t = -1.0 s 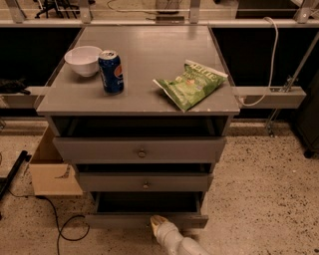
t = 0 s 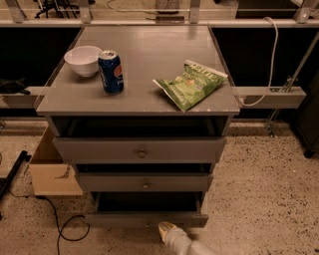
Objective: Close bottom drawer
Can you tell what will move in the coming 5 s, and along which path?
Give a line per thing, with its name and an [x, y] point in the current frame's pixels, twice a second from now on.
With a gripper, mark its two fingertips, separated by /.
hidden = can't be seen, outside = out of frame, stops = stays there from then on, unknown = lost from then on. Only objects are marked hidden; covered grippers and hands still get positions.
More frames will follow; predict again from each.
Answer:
grey wooden drawer: [148, 211] [148, 211] [148, 211] [148, 207] stops
white gripper with yellow fingers: [159, 224]/[162, 223] [158, 224]/[161, 223] [157, 225]/[159, 223] [153, 215]/[156, 213] [151, 209]/[154, 208] [151, 208]/[154, 206] [154, 211]/[157, 210] [155, 215]/[158, 214] [154, 211]/[157, 210] [152, 208]/[155, 206] [151, 205]/[154, 203]

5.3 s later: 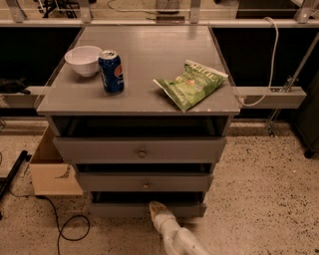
white gripper with yellow fingers: [150, 203]/[153, 202] [157, 207]/[160, 206] [160, 214]/[163, 213] [155, 213]/[158, 211] [153, 213]/[156, 211] [150, 209]/[153, 208] [148, 206]/[151, 204] [148, 205]/[151, 203] [150, 205]/[153, 204] [152, 207]/[155, 205] [152, 207]/[155, 205]

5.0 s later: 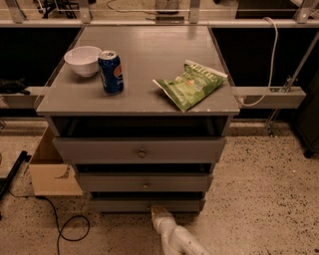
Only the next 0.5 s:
white gripper with yellow fingers: [152, 207]/[155, 205] [145, 208]/[163, 204]

